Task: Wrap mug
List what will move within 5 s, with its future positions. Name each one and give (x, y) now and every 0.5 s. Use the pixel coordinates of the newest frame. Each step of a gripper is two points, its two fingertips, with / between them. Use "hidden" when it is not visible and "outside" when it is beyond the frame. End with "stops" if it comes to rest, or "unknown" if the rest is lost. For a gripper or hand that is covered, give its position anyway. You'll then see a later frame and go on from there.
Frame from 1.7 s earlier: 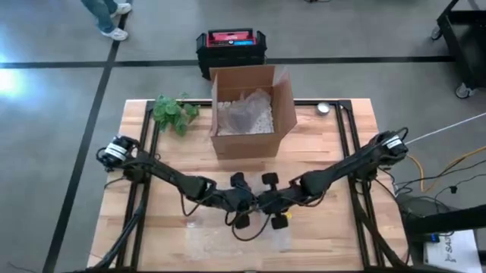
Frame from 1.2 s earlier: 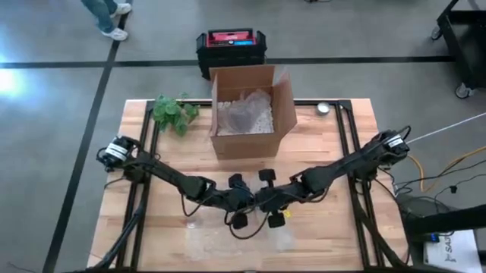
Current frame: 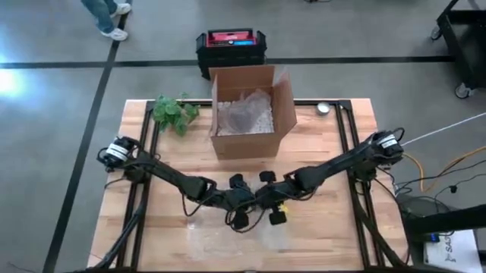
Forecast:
left gripper: (254, 202)/(254, 199) (254, 216)/(257, 205) (257, 206)/(257, 202) (257, 202)/(257, 199) (258, 202)/(258, 198) (257, 202)/(257, 198) (257, 202)/(257, 198) (257, 202)/(257, 198) (256, 202)/(256, 197) (254, 204)/(254, 196) (254, 214)/(256, 204)
right gripper: (254, 202)/(254, 198) (254, 202)/(253, 198) (254, 202)/(253, 198) (257, 199)/(256, 196) (260, 198)/(258, 190) (252, 200)/(251, 194) (258, 195)/(257, 187) (255, 198)/(254, 191) (253, 200)/(252, 194) stops

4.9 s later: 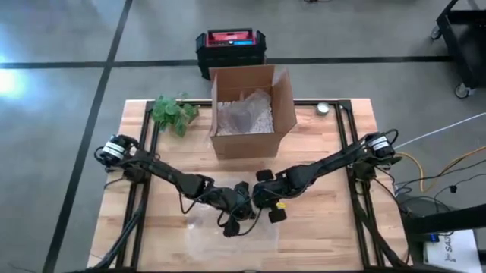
left gripper: (253, 217)/(256, 206) (255, 207)/(256, 201) stops

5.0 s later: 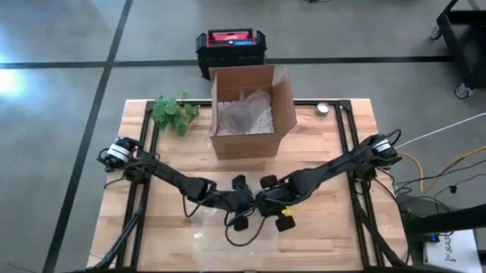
clear bubble wrap sheet: (234, 223) (233, 224) (234, 223) (233, 223) (232, 224) (232, 224) (233, 224) (233, 224) (234, 222) (239, 213) (252, 207)
white mug: hidden hidden (259, 202) hidden hidden (265, 200) (270, 199) (266, 202) stops
left gripper: (254, 204)/(254, 200) (255, 204)/(255, 200) (258, 206)/(258, 202) (257, 205)/(257, 201) (257, 205)/(257, 201) (258, 206)/(258, 202) (225, 202)/(226, 191) (199, 212)/(202, 204) (198, 212)/(200, 209) (220, 202)/(221, 199) (247, 197)/(248, 194)
right gripper: (255, 209)/(253, 202) (249, 201)/(248, 197) (260, 196)/(258, 187) (257, 199)/(254, 191) (253, 202)/(251, 195) (278, 192)/(276, 184) (283, 190)/(282, 187) (275, 193)/(274, 189) (273, 194)/(272, 190) stops

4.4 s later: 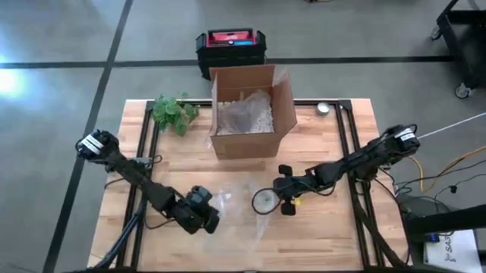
clear bubble wrap sheet: (236, 214) (249, 208) (256, 205) (256, 205) (255, 205) (255, 204) stops
left gripper: (214, 203)/(216, 200) (242, 198)/(242, 195) (255, 196)/(255, 193) (248, 199)/(248, 196) (240, 201)/(241, 198) (243, 203)/(243, 200) (252, 204)/(253, 201) (254, 202)/(254, 199) (254, 201)/(254, 197) (258, 197)/(257, 193) (258, 197)/(257, 193)
right gripper: (271, 194)/(270, 190) (271, 194)/(270, 190) (269, 194)/(268, 190) (263, 196)/(262, 191) (257, 199)/(257, 193) (255, 199)/(254, 193) (254, 198)/(254, 193) (258, 197)/(257, 190) (255, 196)/(254, 191) (253, 197)/(252, 192) (258, 198)/(256, 191)

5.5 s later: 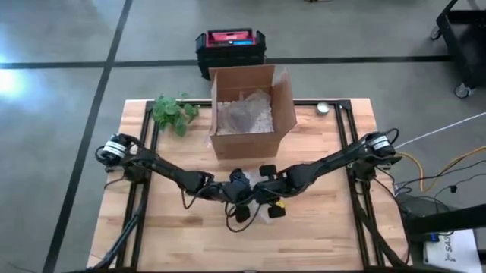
right gripper: (253, 196)/(252, 193) (251, 196)/(251, 193) (260, 191)/(259, 185) (263, 171)/(262, 165) (262, 179)/(262, 174) (260, 189)/(259, 184) (258, 197)/(256, 191) (258, 200)/(256, 193) (260, 199)/(258, 191) (262, 202)/(260, 195) (264, 206)/(262, 199)

